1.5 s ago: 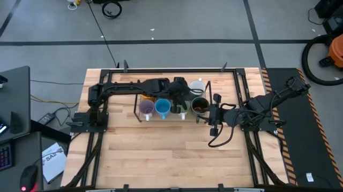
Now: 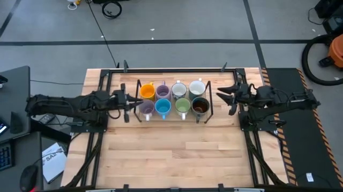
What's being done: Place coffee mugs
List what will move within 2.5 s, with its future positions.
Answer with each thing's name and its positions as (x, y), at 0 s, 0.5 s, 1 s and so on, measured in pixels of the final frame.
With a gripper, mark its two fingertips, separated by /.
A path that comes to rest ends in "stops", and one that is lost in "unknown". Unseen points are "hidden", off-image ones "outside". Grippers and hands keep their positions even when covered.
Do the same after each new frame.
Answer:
robot's left gripper: (145, 100)/(145, 101) (135, 103)/(135, 104) (130, 105)/(130, 106) (131, 110)/(131, 111) stops
robot's right gripper: (215, 94)/(217, 89) (223, 92)/(223, 88) (223, 91)/(225, 87) (220, 93)/(220, 90) stops

